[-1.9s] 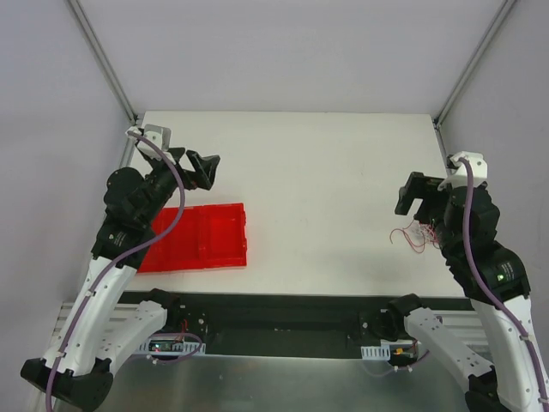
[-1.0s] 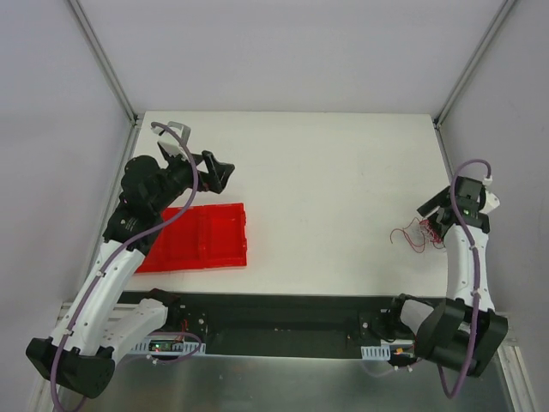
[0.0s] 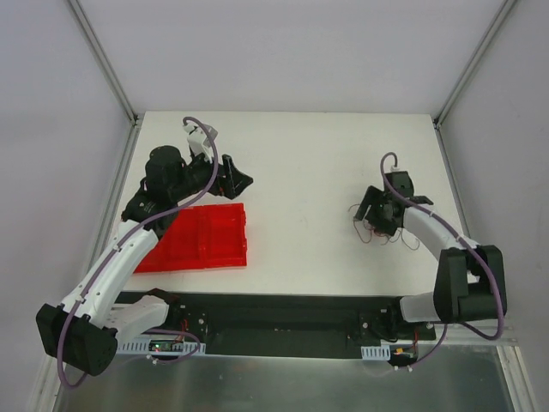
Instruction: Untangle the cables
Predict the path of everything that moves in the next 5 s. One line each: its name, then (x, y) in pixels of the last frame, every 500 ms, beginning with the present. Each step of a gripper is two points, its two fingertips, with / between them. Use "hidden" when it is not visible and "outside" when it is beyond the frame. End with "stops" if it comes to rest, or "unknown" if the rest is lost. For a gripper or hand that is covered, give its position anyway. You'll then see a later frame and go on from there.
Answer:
thin red cable: (370, 226) (344, 224) (344, 223) (325, 226) (311, 227) (311, 227) (310, 229) (310, 211) (301, 192) (297, 185) (299, 197)
red and purple cable tangle: (388, 230) (359, 237) (359, 235) (341, 236) (329, 237) (329, 237) (332, 234) (347, 229) (360, 226) (363, 225) (354, 229)
thin white cable: (376, 226) (349, 228) (348, 228) (331, 228) (318, 229) (318, 229) (317, 228) (325, 219) (322, 213) (317, 213) (307, 226)
robot's left gripper: (232, 169)/(252, 178) (255, 182)/(267, 187) (294, 204)/(308, 204) (284, 228)/(296, 230) (294, 202)/(309, 208) (301, 207)/(309, 211) (299, 214)/(299, 214) (282, 195)/(282, 195) (249, 149)/(250, 149) (283, 146)/(284, 146) (295, 153)/(295, 153)
robot's right gripper: (357, 219)/(376, 229) (334, 224)/(355, 229) (349, 221)/(369, 228) (320, 226)/(333, 226) (316, 228)/(330, 226) (317, 228)/(331, 227) (321, 228)/(336, 227) (341, 223)/(358, 224) (357, 219)/(373, 224) (368, 222)/(387, 230) (327, 211)/(344, 209)

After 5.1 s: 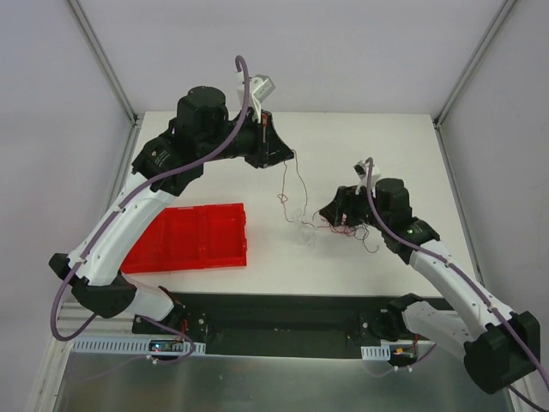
thin red cable: (299, 198) (300, 195) (298, 198) (299, 201) (304, 185) (308, 169) (303, 162) (277, 161) (299, 162) (307, 185) (309, 218)
red and purple cable tangle: (353, 229) (351, 227) (352, 227) (351, 226) (352, 235) (360, 242) (367, 241) stops
thin white cable: (305, 227) (306, 223) (306, 223) (306, 223) (319, 224) (360, 217) (370, 215) (371, 214) (368, 213) stops
robot's left gripper: (295, 153)/(295, 154) (294, 155)/(295, 155) (291, 152)/(292, 152) (292, 154)/(292, 154) (295, 137)/(295, 138) (275, 126)/(276, 126) (265, 110)/(265, 110) (252, 90)/(253, 90) (278, 103)/(278, 103) (293, 141)/(294, 141) (307, 180)/(308, 180)
robot's right gripper: (321, 211)/(336, 207) (298, 191)/(312, 182) (296, 208)/(313, 194) (298, 187)/(312, 179) (307, 213)/(308, 212) (370, 210)/(373, 212) (387, 221)/(396, 228) (385, 213)/(398, 225) (377, 212)/(392, 224) stops

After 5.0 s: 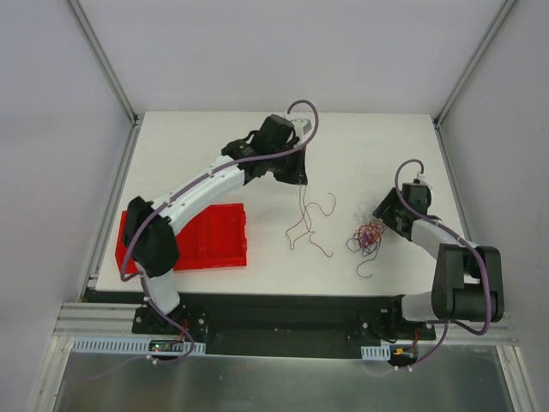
thin red cable: (309, 221) (316, 227) (318, 234) (318, 235) (319, 237) (320, 239) (307, 242) (296, 221) (281, 193) (249, 177) (228, 186)
robot's left gripper: (308, 182)/(308, 182) (310, 196)/(313, 197) (301, 201)/(325, 209) (297, 213)/(323, 222) (301, 210)/(321, 215) (311, 215)/(315, 216) (303, 217)/(304, 218) (299, 197)/(299, 197) (283, 158)/(283, 158) (243, 112)/(244, 113) (224, 124)/(225, 125)

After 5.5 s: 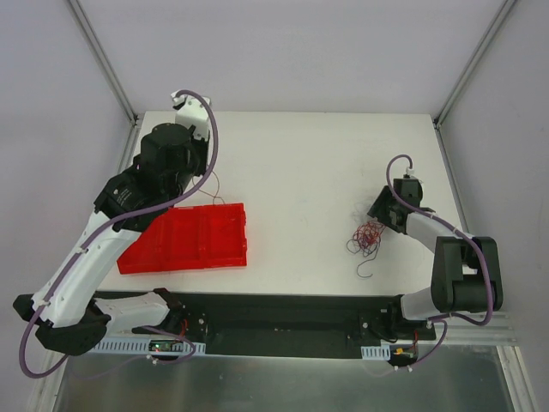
thin red cable: (208, 194) (220, 221) (223, 227) (220, 231) (222, 232) (222, 238) (224, 245) stops
robot's left gripper: (203, 145)/(204, 145) (217, 182)/(217, 182) (224, 172)/(225, 172) (201, 187)/(201, 187) (202, 183)/(202, 183) (213, 205)/(213, 205) (221, 225)/(222, 225) (214, 226)/(230, 223) (214, 216)/(232, 214) (215, 264)/(233, 257) (218, 281)/(226, 272)

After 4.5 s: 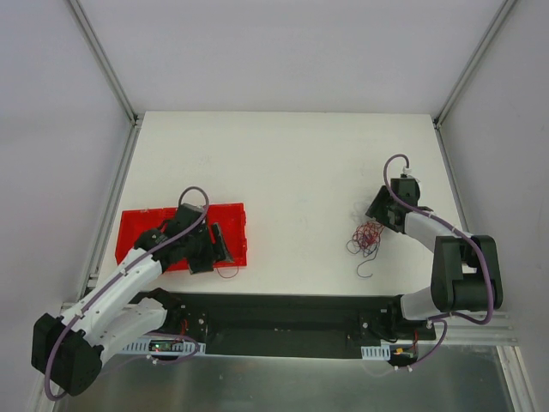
robot's left gripper: (215, 267)/(233, 259) (219, 280)/(226, 272) (223, 267)/(223, 267) (220, 241)/(220, 241) (222, 234)/(223, 234) (213, 227)/(231, 223) (221, 219)/(228, 218) (217, 219)/(232, 218) (206, 238)/(220, 235) (209, 237)/(210, 237) (218, 217)/(219, 217)

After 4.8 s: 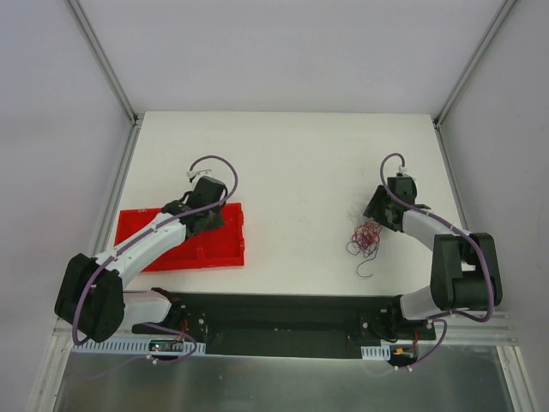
red and purple cable tangle: (367, 241) (367, 241) (367, 241) (362, 243) (354, 247) (351, 249) (351, 249) (351, 249) (350, 246) (352, 241) (353, 237)
thin white cable: (359, 212) (359, 212) (359, 212) (353, 214) (333, 226) (323, 232) (323, 232) (323, 232) (323, 231) (322, 227) (308, 215)
robot's left gripper: (215, 222)/(215, 222) (220, 216)/(222, 216) (212, 214)/(229, 213) (220, 212)/(243, 212) (277, 216)/(289, 217) (305, 220)/(316, 220) (322, 219)/(331, 224) (325, 222)/(329, 233) (327, 232)/(328, 236) (326, 227)/(326, 227) (315, 203)/(315, 203)
robot's right gripper: (367, 213)/(382, 221) (367, 213)/(382, 221) (367, 213)/(382, 221) (366, 213)/(381, 221) (326, 215)/(340, 216) (335, 221)/(350, 224) (343, 233)/(358, 237) (347, 239)/(361, 243) (346, 239)/(361, 243) (342, 246)/(356, 251) (369, 233)/(382, 242)

